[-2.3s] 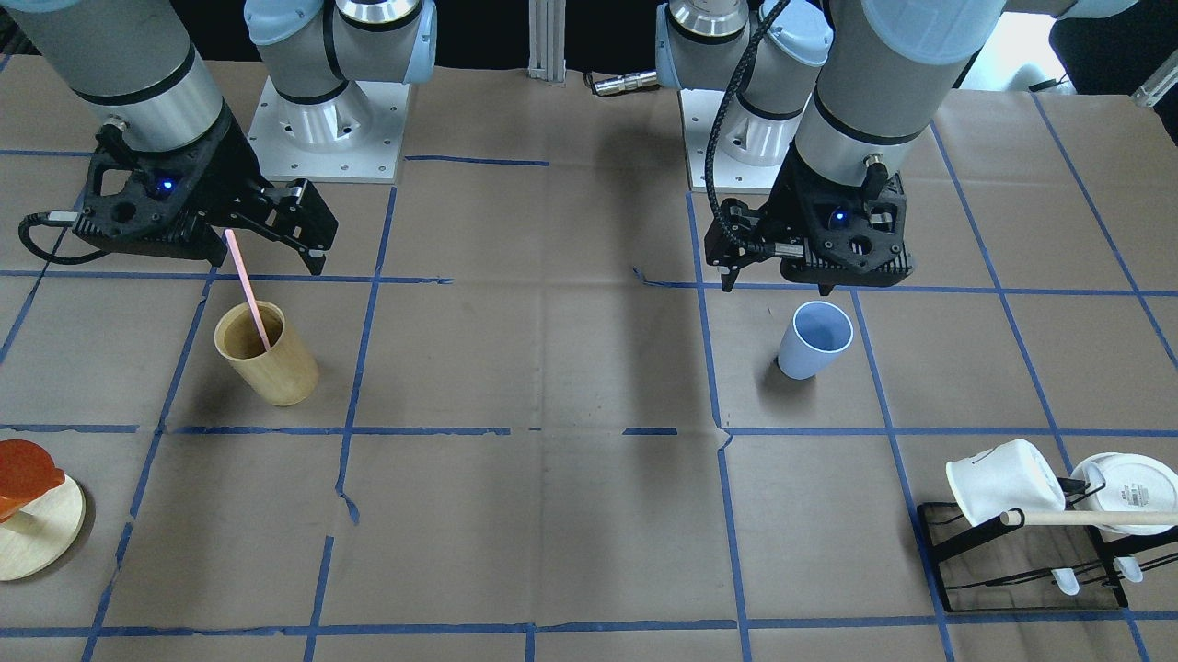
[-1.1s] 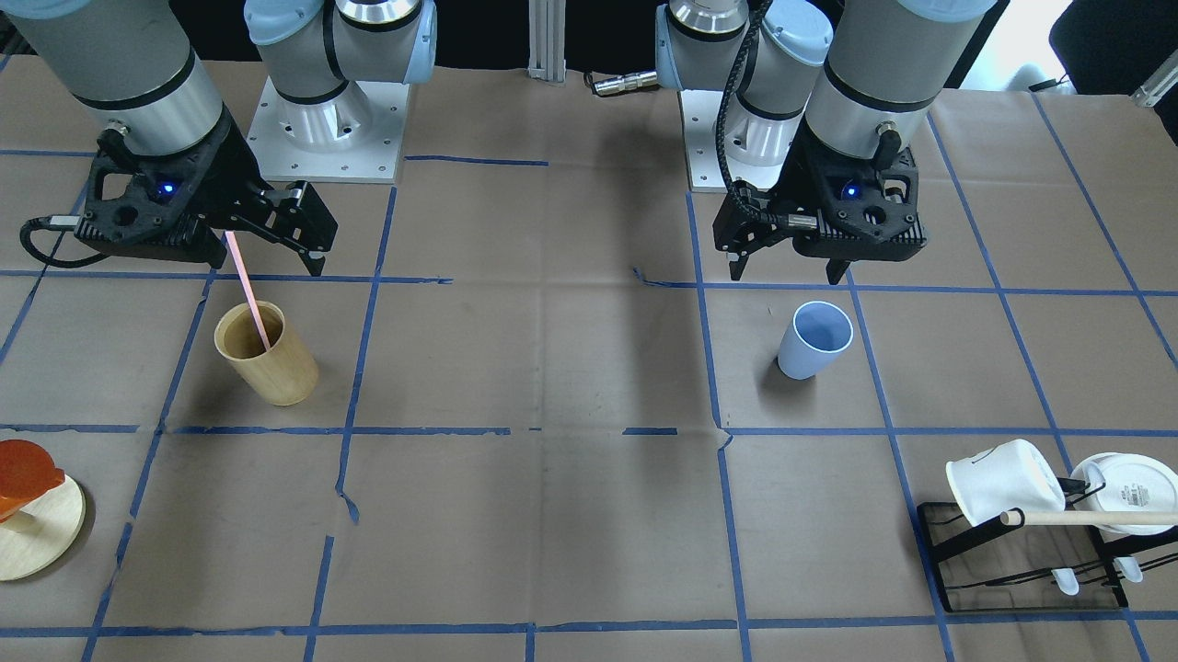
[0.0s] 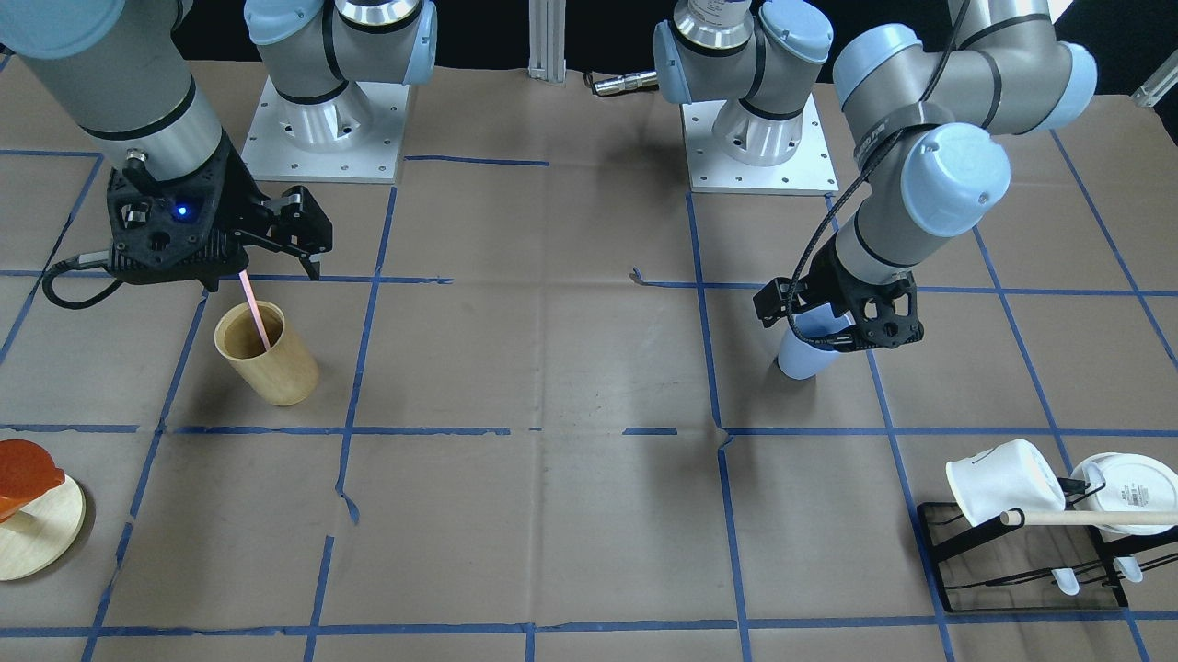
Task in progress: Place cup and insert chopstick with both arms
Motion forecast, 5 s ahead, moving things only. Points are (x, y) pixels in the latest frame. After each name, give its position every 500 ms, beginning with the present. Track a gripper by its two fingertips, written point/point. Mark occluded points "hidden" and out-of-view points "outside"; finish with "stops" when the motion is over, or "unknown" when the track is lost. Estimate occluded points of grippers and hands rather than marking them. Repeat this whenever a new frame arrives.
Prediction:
light blue cup: (814, 340) (814, 340) (796, 348) (740, 375) (683, 402) (621, 415) (556, 414) (551, 415) stops
robot's left gripper: (830, 310)/(766, 319) (807, 324)/(753, 330) (788, 333)/(770, 335) (781, 346)/(778, 346) (712, 378)/(708, 379) (560, 416)/(556, 416) (522, 407)/(519, 408) (522, 411)/(513, 412) (549, 400)/(485, 408) (599, 363)/(513, 364) (741, 317)/(652, 316)
robot's right gripper: (311, 273)/(219, 282) (258, 309)/(167, 314) (232, 281)/(140, 280) (241, 267)/(153, 265) (267, 277)/(186, 277) (278, 281)/(199, 282) (276, 280)/(202, 280) (276, 277)/(214, 278) (264, 272)/(243, 272) (257, 270)/(247, 270) (251, 269)/(243, 269)

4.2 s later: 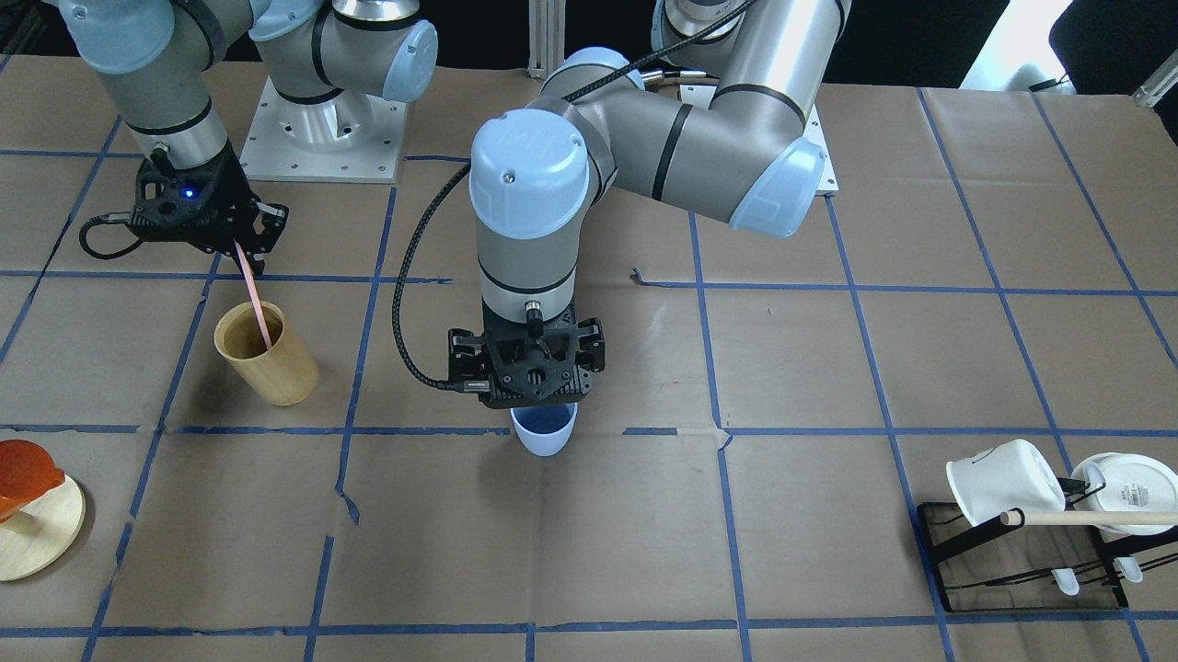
pink chopstick: (258, 311) (252, 310) (247, 308) (242, 307) (228, 285) (213, 259) (227, 249) (311, 267) (444, 279) (515, 299) (524, 328)
robot's left gripper: (567, 385)/(486, 393) (666, 348)/(578, 345) (808, 265)/(718, 267) (860, 234)/(771, 236) (859, 216)/(771, 217) stops
robot's right gripper: (260, 271)/(248, 271) (253, 271)/(245, 271) (249, 265)/(242, 265) (240, 261)/(233, 261) (212, 228)/(204, 228) (188, 189)/(179, 189) (214, 180)/(204, 180) (368, 221)/(359, 221) (490, 231)/(481, 231) (521, 232)/(512, 231) (531, 266)/(523, 266)

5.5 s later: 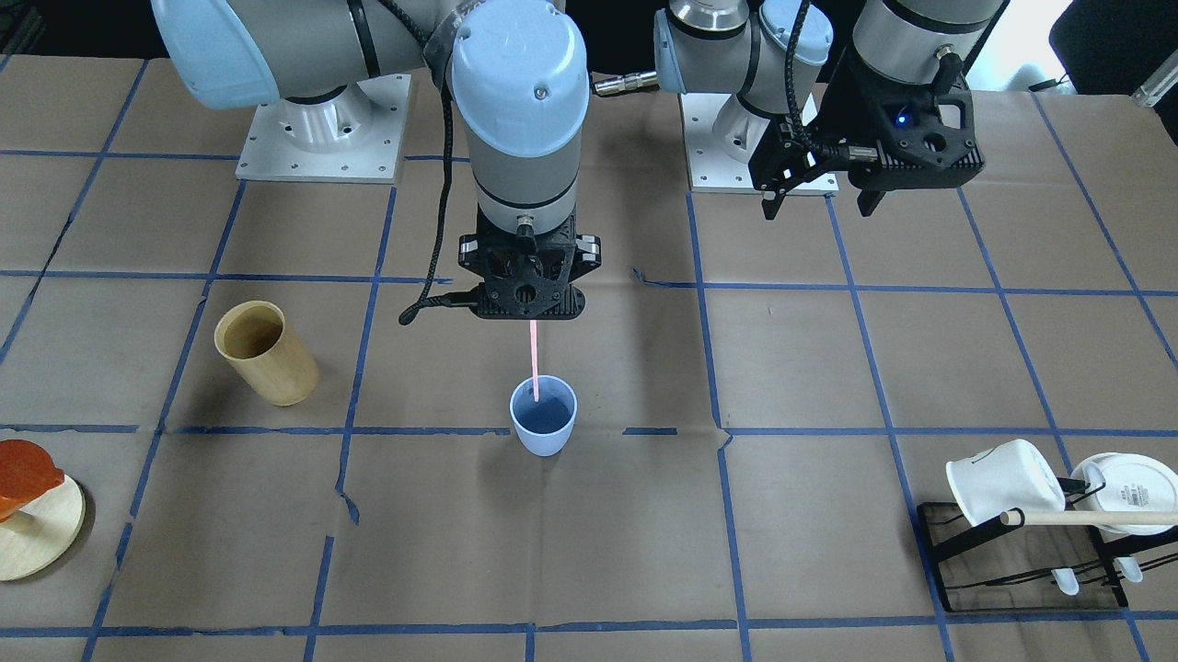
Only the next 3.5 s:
robot's right gripper: (535, 292)/(527, 292) (538, 307)/(528, 306) (556, 320)/(498, 319) (467, 309)/(373, 311) (316, 245)/(217, 240) (293, 219)/(196, 212) (307, 210)/(214, 203) (317, 195)/(226, 189)

